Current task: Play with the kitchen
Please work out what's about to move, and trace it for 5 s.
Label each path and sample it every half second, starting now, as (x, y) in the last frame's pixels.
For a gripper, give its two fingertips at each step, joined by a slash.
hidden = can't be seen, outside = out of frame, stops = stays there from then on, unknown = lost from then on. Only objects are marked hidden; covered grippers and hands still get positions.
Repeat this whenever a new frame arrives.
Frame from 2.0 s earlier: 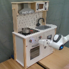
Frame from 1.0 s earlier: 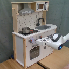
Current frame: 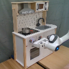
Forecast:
gripper: (34, 42)/(38, 39) (32, 42)/(36, 39) (31, 43)/(35, 40) (29, 42)/(34, 40) (27, 42)/(32, 40) (28, 41)/(31, 41) (30, 41)/(30, 41) stops

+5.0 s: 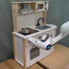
gripper: (30, 41)/(30, 41) (30, 41)/(30, 41) (30, 41)/(30, 41) (29, 40)/(30, 42) (29, 42)/(32, 46) (29, 42)/(32, 45) (29, 42)/(32, 45) (29, 41)/(33, 43) (29, 38)/(33, 40) (31, 34)/(34, 35) (32, 29)/(35, 31)

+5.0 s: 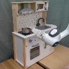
gripper: (32, 29)/(35, 31) (32, 23)/(35, 27) (32, 19)/(35, 24) (32, 17)/(35, 23) (32, 17)/(34, 24) (31, 17)/(34, 24) (31, 17)/(34, 23) (31, 18)/(34, 24) (32, 19)/(35, 25) (33, 20)/(36, 25) (33, 21)/(36, 25)

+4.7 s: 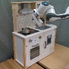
gripper: (33, 20)/(36, 25) (33, 21)/(36, 26) (33, 22)/(36, 27) (31, 23)/(35, 27) (30, 24)/(34, 28) (28, 25)/(32, 28) (27, 25)/(31, 29) (26, 26)/(30, 29) (28, 27)/(32, 29) (29, 28)/(33, 30) (29, 29)/(33, 31)

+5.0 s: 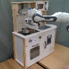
small steel pot: (26, 31) (26, 31) (26, 31) (26, 31) (27, 30) (29, 29) (31, 27) (34, 25) (37, 24) (40, 23) (41, 23)
gripper: (29, 29)/(33, 31) (27, 30)/(33, 32) (27, 30)/(32, 32) (28, 31)/(31, 31) (31, 31)/(31, 31) (33, 29)/(33, 29) (35, 27)/(35, 27) (38, 25)/(38, 25) (41, 24)/(41, 24) (43, 23)/(43, 23) (45, 23)/(45, 23)

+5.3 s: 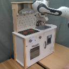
small steel pot: (41, 23) (39, 23) (38, 24) (39, 24) (40, 24) (41, 25) (42, 26) (43, 27) (44, 27) (46, 27) (48, 27)
gripper: (44, 23)/(44, 23) (42, 24)/(42, 24) (42, 24)/(42, 24) (42, 24)/(42, 24) (43, 25)/(43, 25) (44, 26)/(44, 26) (45, 27)/(45, 27) (46, 27)/(46, 27) (47, 28)/(47, 28) (48, 28)/(48, 28) (50, 28)/(50, 28)

